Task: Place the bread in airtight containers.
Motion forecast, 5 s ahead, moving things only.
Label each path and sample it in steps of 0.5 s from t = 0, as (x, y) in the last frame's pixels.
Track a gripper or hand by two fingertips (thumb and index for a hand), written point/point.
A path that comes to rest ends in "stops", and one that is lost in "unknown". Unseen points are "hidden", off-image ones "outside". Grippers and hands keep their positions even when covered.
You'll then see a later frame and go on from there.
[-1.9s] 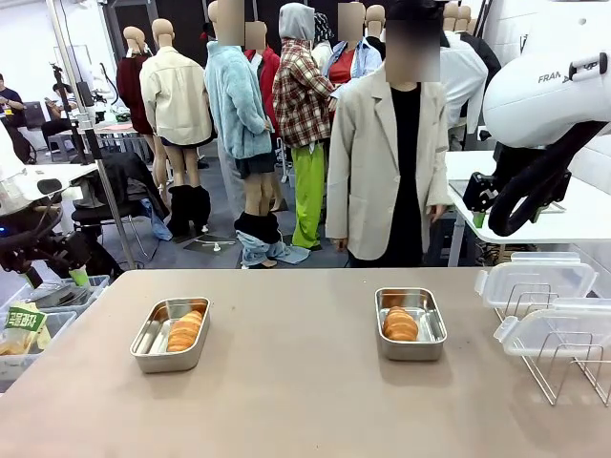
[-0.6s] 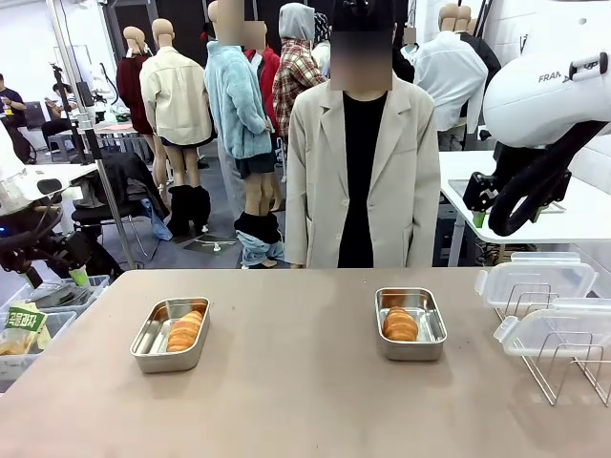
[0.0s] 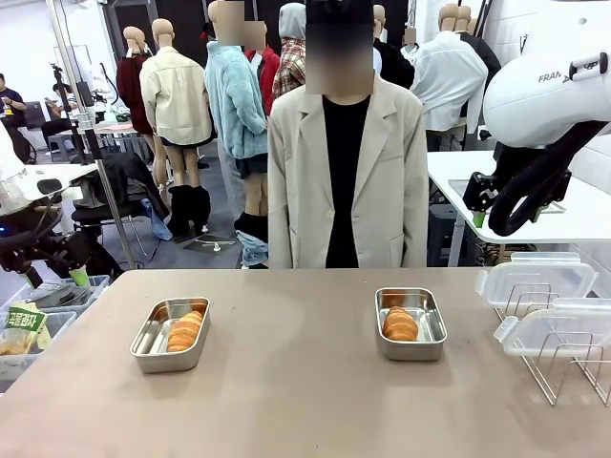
clear plastic lid: (562, 331) (562, 331) (562, 331) (562, 331) (562, 331) (562, 331) (561, 330) (560, 329) (559, 327) (535, 273) (506, 207)
robot's right gripper: (531, 221)/(479, 225) (531, 221)/(479, 225) (530, 221)/(479, 226) (549, 247)/(525, 271) (558, 281)/(580, 313) (544, 307)/(570, 336) (544, 318)/(560, 338) (549, 325)/(553, 330) (549, 322)/(551, 324) (539, 290)/(540, 293) (499, 202)/(500, 205)

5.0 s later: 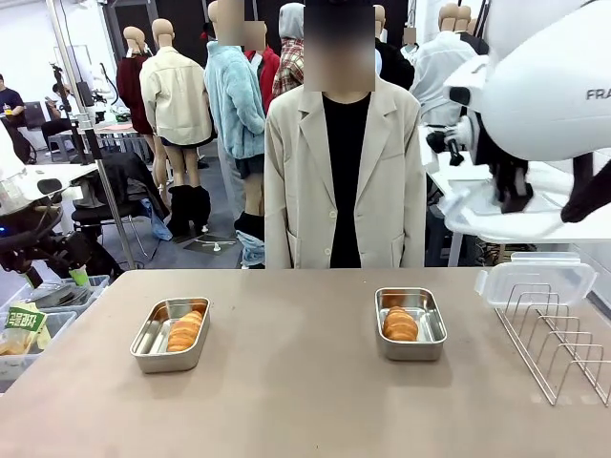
clear plastic lid: (506, 207) (441, 181) (421, 187) (414, 193) (406, 204) (398, 215) (388, 211) (378, 211) (371, 216) (366, 226) (364, 230)
hand on the left: outside outside outside outside outside outside outside outside outside (325, 236)/(323, 248) (354, 216)/(361, 227)
hand on the right: outside outside (412, 209)/(403, 220) (416, 202)/(405, 216) (406, 211)/(392, 224) (395, 221)/(380, 232) (387, 218)/(373, 229) (379, 217)/(365, 226) (378, 217)/(363, 228) (384, 217)/(368, 230) (386, 218)/(376, 231)
robot's right gripper: (499, 202)/(500, 205) (431, 174)/(433, 177) (412, 185)/(413, 187) (413, 184)/(414, 187) (419, 181)/(421, 186) (455, 173)/(469, 194) (490, 194)/(514, 220) (514, 221)/(532, 245) stops

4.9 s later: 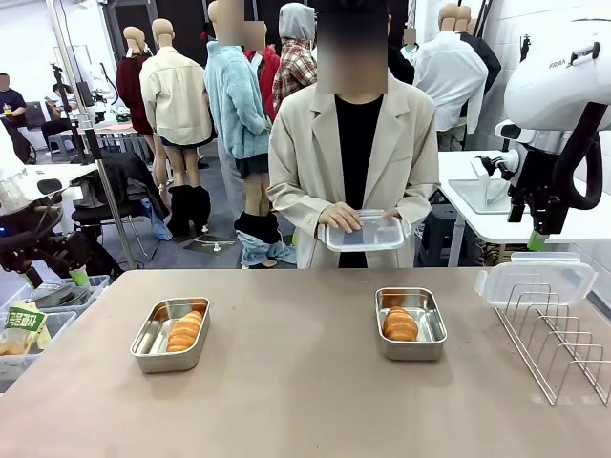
clear plastic lid: (364, 231) (366, 227) (305, 254) (229, 290) (168, 319) (172, 323) (186, 311) stops
stainless steel container: (171, 334) (171, 334) (171, 334) (171, 334) (171, 334) (174, 331) (186, 321) stops
golden croissant: (184, 332) (184, 332) (184, 332) (184, 332) (184, 332) (187, 329) (198, 319) stops
hand on the left: (356, 216)/(362, 227) (347, 219)/(356, 226) (284, 247)/(285, 253) (206, 282)/(197, 287) (145, 311)/(128, 315) (151, 314)/(131, 320) (166, 309)/(138, 324) (171, 314)/(157, 329) (181, 319)/(172, 341) (186, 329)/(173, 348) (197, 312)/(179, 325)
hand on the right: (385, 215)/(375, 228) (393, 229)/(378, 244) (335, 254)/(326, 269) (261, 283)/(262, 296) (202, 307)/(210, 319) (201, 311)/(211, 325) (201, 304)/(207, 325) (190, 311)/(194, 324) (181, 306)/(181, 319) (183, 301)/(186, 314) (218, 286)/(219, 297)

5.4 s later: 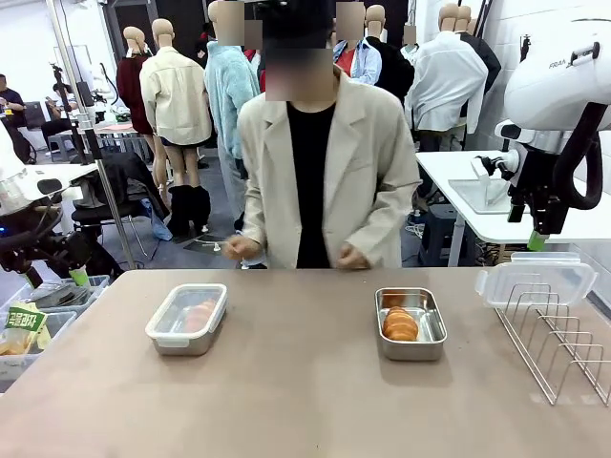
clear plastic lid: (537, 283) (537, 283) (537, 283) (537, 283) (537, 283) (537, 283) (537, 283) (535, 280) (534, 277) (533, 272) (513, 210)
robot's right gripper: (516, 224)/(534, 248) (516, 224)/(534, 248) (516, 224)/(534, 248) (516, 224)/(534, 248) (514, 238)/(533, 262) (517, 253)/(536, 274) (514, 257)/(529, 273) (519, 266)/(524, 272) (519, 267)/(521, 269) (519, 262)/(521, 265) (521, 198)/(523, 201)

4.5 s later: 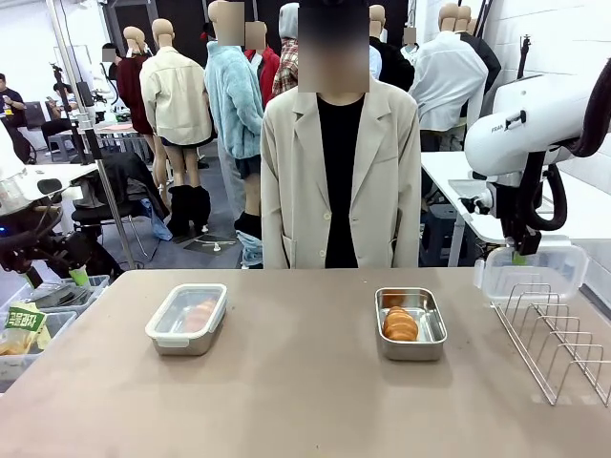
clear plastic lid: (533, 272) (513, 210) (486, 199) (457, 202) (452, 205) (432, 222) (409, 210) (384, 210) (377, 214) (355, 219) (372, 218)
hand on the left: outside outside outside outside outside outside outside outside outside (312, 239)/(305, 248) (354, 226)/(350, 238)
hand on the right: outside outside outside (431, 216)/(416, 229) (437, 213)/(421, 232) (426, 227)/(411, 241) (404, 218)/(390, 230) (383, 216)/(369, 228) (380, 216)/(367, 229) (373, 214)/(368, 232) (410, 214)/(400, 243)
robot's right gripper: (519, 262)/(521, 265) (521, 198)/(523, 201) (447, 180)/(448, 184) (442, 195)/(443, 199) (445, 197)/(446, 201) (459, 199)/(466, 212) (517, 196)/(544, 217) (520, 204)/(548, 222) stops

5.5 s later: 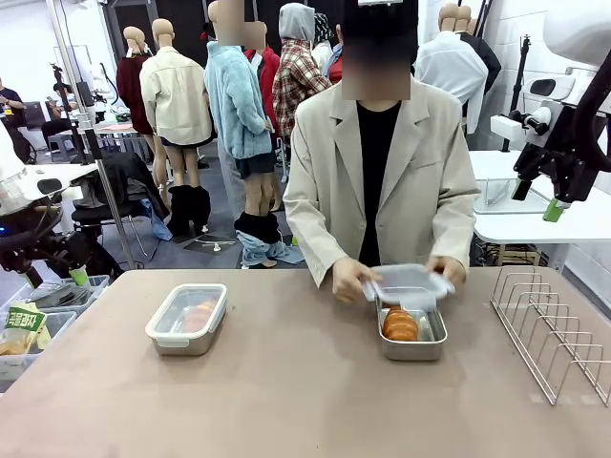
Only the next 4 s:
clear plastic lid: (408, 284) (411, 312) stops
hand on the left: (381, 279)/(365, 294) (387, 306)/(365, 318) (392, 314)/(372, 334) (402, 325)/(391, 347) (416, 330)/(411, 346) (427, 335)/(417, 354) (428, 335)/(419, 351) (400, 316)/(399, 332) (309, 258)/(303, 267)
hand on the right: (428, 266)/(442, 283) (431, 302)/(457, 315) (427, 309)/(460, 334) (418, 312)/(444, 340) (401, 297)/(414, 323) (402, 298)/(410, 314) (404, 287)/(410, 300) (410, 242)/(411, 254) outside

